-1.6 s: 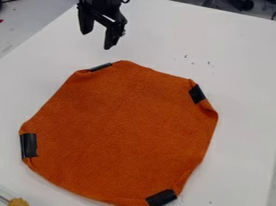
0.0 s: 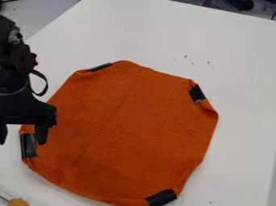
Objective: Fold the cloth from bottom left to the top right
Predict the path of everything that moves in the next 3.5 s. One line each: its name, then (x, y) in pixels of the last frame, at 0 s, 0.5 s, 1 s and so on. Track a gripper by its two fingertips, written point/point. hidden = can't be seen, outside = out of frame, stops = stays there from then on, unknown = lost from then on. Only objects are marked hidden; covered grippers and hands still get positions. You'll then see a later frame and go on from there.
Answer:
orange cloth: (119, 133) (119, 133) (115, 133) (111, 133) (114, 132) (129, 127) (134, 125) (136, 124)
black robot gripper: (1, 144)/(42, 144) (0, 147)/(35, 148) (4, 142)/(28, 144) (9, 135)/(22, 137) (26, 121)/(32, 123) (63, 96)/(68, 98) (88, 91)/(93, 92) (98, 89)/(105, 91)

